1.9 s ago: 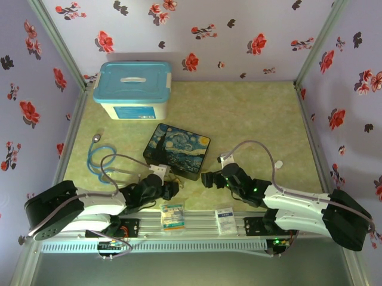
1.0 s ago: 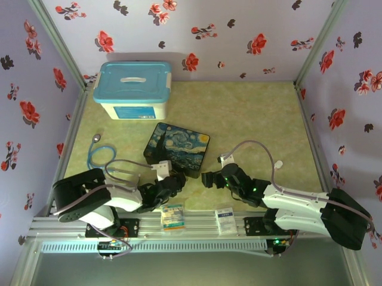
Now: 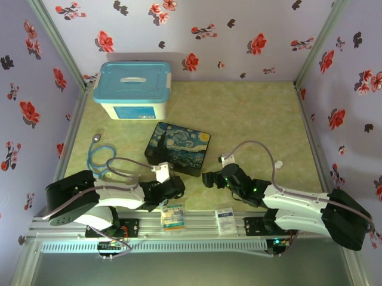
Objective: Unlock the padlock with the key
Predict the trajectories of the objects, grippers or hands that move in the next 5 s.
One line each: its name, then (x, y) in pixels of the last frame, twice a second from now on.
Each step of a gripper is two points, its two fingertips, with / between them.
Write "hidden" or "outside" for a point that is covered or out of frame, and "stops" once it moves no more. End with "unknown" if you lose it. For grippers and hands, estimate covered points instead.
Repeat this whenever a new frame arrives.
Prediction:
Starry Night tin box: (178, 149) (176, 151) (173, 154) (171, 155) (171, 155) (172, 155) (172, 155) (172, 155) (172, 154) (175, 151) (178, 148)
brass padlock: (173, 175) hidden hidden hidden hidden hidden hidden hidden (166, 184) (168, 181) (172, 178)
robot's left gripper: (172, 181)/(177, 180) (165, 182)/(171, 182) (160, 186)/(165, 186) (158, 188)/(163, 189) (161, 188)/(168, 189) (166, 188)/(170, 189) (172, 187)/(178, 188) (150, 169)/(168, 168) (127, 156)/(147, 151) (142, 156)/(154, 154) (147, 160)/(159, 158)
robot's right gripper: (206, 172)/(225, 167) (206, 173)/(225, 168) (203, 173)/(222, 169) (203, 172)/(222, 168) (204, 171)/(223, 166) (207, 171)/(226, 167) (210, 173)/(229, 169) (206, 172)/(224, 168) (173, 190)/(191, 180) (183, 174)/(202, 169) (198, 165)/(217, 162)

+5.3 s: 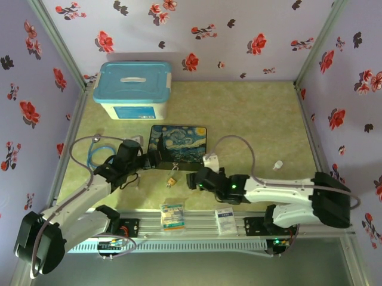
Starry Night tin box: (178, 148) (178, 148) (178, 148) (178, 148) (178, 148) (178, 148) (178, 148) (181, 147) (179, 142) (178, 137) (179, 134)
brass padlock: (173, 178) hidden hidden hidden hidden (175, 178) (177, 177) (182, 176) (180, 169) (180, 163) (184, 159)
robot's left gripper: (143, 158)/(158, 155) (142, 154)/(157, 151) (142, 153)/(158, 150) (142, 151)/(157, 149) (142, 153)/(157, 151) (142, 153)/(157, 151) (141, 153)/(158, 150) (149, 147)/(162, 145) (151, 145)/(162, 144) (151, 142)/(159, 141) (152, 141)/(159, 140)
robot's right gripper: (192, 175)/(212, 171) (165, 179)/(185, 175) (170, 185)/(187, 181) (171, 185)/(189, 181) (170, 182)/(184, 180) (176, 182)/(185, 181) (180, 182)/(185, 181) (184, 181)/(189, 182) (180, 173)/(184, 175) (177, 163)/(180, 165) (181, 160)/(184, 163)

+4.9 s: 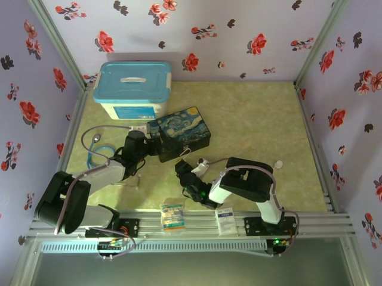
Starry Night tin box: (179, 135) (180, 133) (182, 134) (187, 135) (191, 133) (194, 132) (194, 132) (196, 133) (198, 134) (200, 135) (200, 138)
brass padlock: (183, 159) (186, 157) (188, 156) (191, 157) (194, 155) (198, 154) (201, 155) (204, 156) (207, 158) (209, 160) (208, 164)
robot's left gripper: (152, 141)/(159, 140) (153, 142)/(159, 141) (148, 144)/(162, 142) (158, 136)/(169, 133) (163, 132)/(169, 130) (164, 131)/(169, 130) (156, 138)/(166, 137) (184, 132)/(197, 134) (187, 133)/(196, 135) (190, 133)/(198, 135) (180, 130)/(188, 132)
robot's right gripper: (180, 160)/(183, 163) (183, 158)/(185, 161) (187, 159)/(190, 162) (189, 161)/(192, 163) (192, 158)/(194, 161) (198, 155)/(200, 158) (198, 160)/(201, 162) (195, 165)/(198, 168) (199, 165)/(201, 168) (211, 159)/(214, 162) (215, 160)/(218, 162)

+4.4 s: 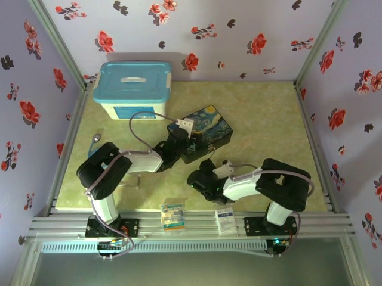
Starry Night tin box: (199, 134) (200, 137) (201, 140) (200, 144) (198, 143) (192, 139) (192, 139) (192, 139) (196, 138) (200, 137) (202, 138)
brass padlock: (209, 159) (208, 163) (208, 166) (205, 171) (204, 170) (204, 164) (205, 163) (205, 161) (203, 161) (202, 160) (207, 158)
small metal key: hidden hidden hidden hidden hidden (202, 173) hidden hidden hidden hidden (199, 163)
robot's left gripper: (190, 133)/(198, 135) (180, 130)/(188, 132) (180, 130)/(188, 132) (169, 135)/(185, 135) (167, 134)/(184, 133) (155, 141)/(173, 139) (156, 150)/(173, 145) (158, 150)/(174, 145) (161, 145)/(178, 139) (169, 139)/(181, 135) (172, 135)/(181, 133)
robot's right gripper: (209, 160)/(211, 164) (213, 160)/(217, 162) (214, 165)/(217, 167) (206, 176)/(209, 178) (207, 173)/(215, 178) (208, 167)/(219, 169) (205, 166)/(216, 167) (203, 164)/(212, 165) (201, 162)/(203, 162) (199, 163)/(200, 164) (202, 158)/(202, 159)

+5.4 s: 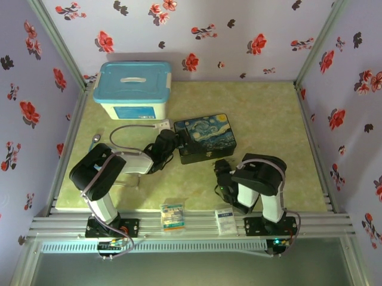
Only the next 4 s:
brass padlock: (219, 163) (226, 162) (241, 173) (246, 174) (251, 175) stops
small metal key: (214, 165) (220, 165) (236, 177) (242, 180) (248, 183) stops
robot's left gripper: (174, 135)/(183, 133) (170, 133)/(179, 130) (168, 126)/(179, 124) (164, 129)/(176, 127) (160, 127)/(173, 125) (154, 127)/(168, 125) (112, 134)/(135, 133) (101, 142)/(122, 139) (102, 134)/(123, 131)
robot's right gripper: (220, 158)/(220, 160) (224, 158)/(225, 160) (237, 172)/(238, 174) (239, 176)/(241, 177) (244, 171)/(254, 176) (248, 162)/(260, 166) (260, 136)/(282, 141) (266, 140)/(286, 147) (261, 130)/(281, 135)

